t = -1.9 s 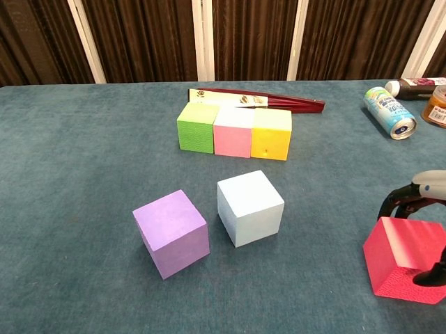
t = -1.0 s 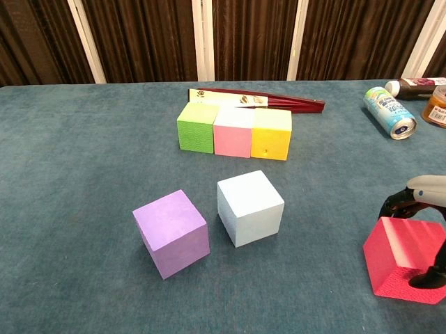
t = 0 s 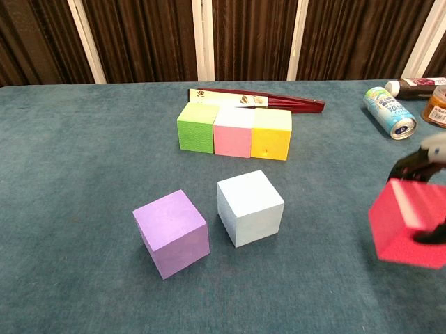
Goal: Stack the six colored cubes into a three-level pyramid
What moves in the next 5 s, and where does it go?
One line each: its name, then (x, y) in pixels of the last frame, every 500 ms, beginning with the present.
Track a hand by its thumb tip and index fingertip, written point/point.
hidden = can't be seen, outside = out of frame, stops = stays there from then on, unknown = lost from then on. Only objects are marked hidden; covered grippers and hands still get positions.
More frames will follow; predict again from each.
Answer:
red cube: (413, 223) (400, 114) (330, 66) (275, 77) (258, 84) (252, 87) (252, 93) (253, 96) (254, 97) (256, 95) (253, 97)
right robot hand: (415, 238)/(390, 191) (394, 125)/(374, 81) (321, 72)/(307, 38) (264, 79)/(257, 52) (248, 86)/(244, 60) (242, 90)/(238, 64) (242, 96)/(239, 70) (244, 99)/(241, 73) (244, 99)/(241, 74) (246, 98)/(243, 72) (243, 100)/(243, 74)

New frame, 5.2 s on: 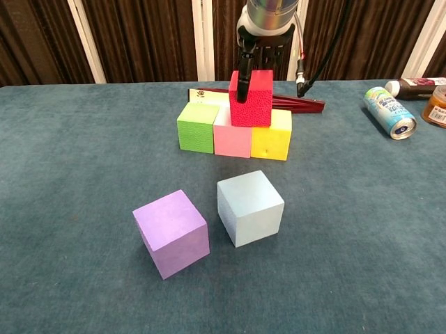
robot's right hand: (248, 83) (244, 84) (246, 82) (247, 85) (247, 84) (248, 84) (248, 87) (247, 86) (242, 81) (232, 52) outside

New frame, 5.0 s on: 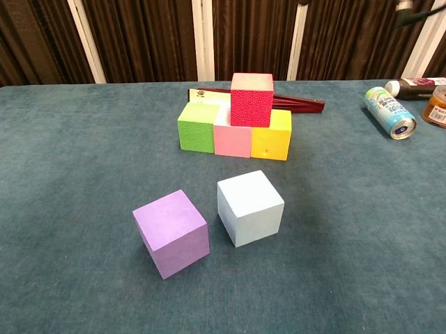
left robot hand: outside outside outside outside outside (60, 151)/(132, 93) (87, 195)/(169, 141) (103, 222)/(182, 170) (117, 241)/(190, 192) (131, 244)/(196, 200) (137, 244)/(202, 207)

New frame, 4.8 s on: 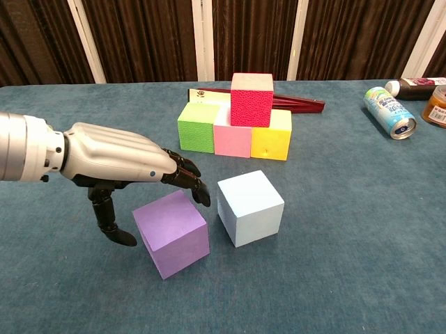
purple cube: (173, 233) (173, 233) (173, 228) (168, 209) (133, 160) (137, 102) (158, 72) (167, 68) (183, 80) (194, 85) (200, 85)
left robot hand: (135, 244)/(199, 202) (140, 242)/(204, 213) (146, 234)/(201, 210) (142, 215)/(195, 190) (110, 163)/(156, 136) (120, 105)/(150, 77) (147, 75)/(167, 49) (162, 70)/(167, 45) (179, 82)/(183, 57) (191, 86)/(190, 61) (198, 84)/(197, 61)

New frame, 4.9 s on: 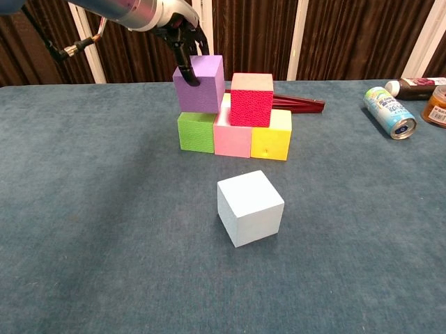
purple cube: (199, 84) (204, 86) (206, 89) (208, 92) (210, 93) (211, 95) stops
left robot hand: (197, 84)/(196, 61) (202, 85)/(202, 62) (204, 88)/(204, 64) (206, 91)/(206, 67) (209, 92)/(208, 68) (210, 93)/(209, 70) (212, 94)/(212, 71) (212, 94)/(212, 70) (211, 94)/(212, 71) (210, 95)/(213, 71) (209, 84)/(215, 55)

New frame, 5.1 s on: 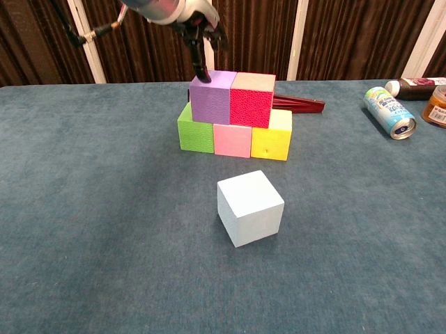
left robot hand: (208, 81)/(215, 50) (188, 19)/(195, 0) outside outside outside outside outside outside outside outside outside
right robot hand: outside outside outside (445, 195)/(394, 121) (406, 221)/(340, 147) (333, 225)/(275, 157) (275, 220)/(222, 159) (264, 218)/(216, 166) (255, 219)/(214, 175) (255, 217)/(223, 182) (256, 212)/(226, 177)

